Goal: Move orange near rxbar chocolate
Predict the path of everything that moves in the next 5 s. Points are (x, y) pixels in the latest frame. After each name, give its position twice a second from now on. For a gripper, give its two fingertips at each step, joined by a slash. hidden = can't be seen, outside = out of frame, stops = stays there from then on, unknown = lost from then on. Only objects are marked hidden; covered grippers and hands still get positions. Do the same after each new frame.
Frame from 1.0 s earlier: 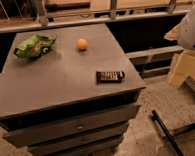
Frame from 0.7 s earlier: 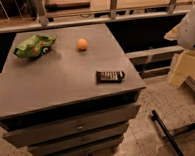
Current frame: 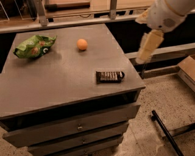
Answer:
orange: (82, 44) (82, 44) (82, 44) (82, 44) (82, 44) (82, 44) (82, 44) (82, 44) (82, 44) (82, 42) (87, 40)
robot gripper with yellow fingers: (139, 62)/(136, 20) (117, 51)/(115, 14) (106, 47)/(106, 13) (94, 43)/(98, 12) (84, 42)/(93, 16) (78, 47)/(89, 23) (76, 51)/(88, 29) (76, 53)/(86, 34) (75, 49)/(80, 37) (76, 46)/(80, 36) (82, 43)/(84, 34)

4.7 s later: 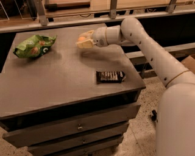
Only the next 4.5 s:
orange: (83, 42) (90, 39) (92, 38) (99, 46) (104, 54) (107, 61) (108, 65) (110, 64) (109, 62) (108, 60)
robot gripper with yellow fingers: (77, 44)/(80, 36) (84, 42)/(87, 33) (86, 42)/(89, 32) (93, 50)/(95, 40) (98, 58)/(99, 48) (101, 66)/(102, 55) (102, 71)/(102, 59) (106, 80)/(105, 52) (108, 82)/(107, 48) (112, 78)/(112, 44)

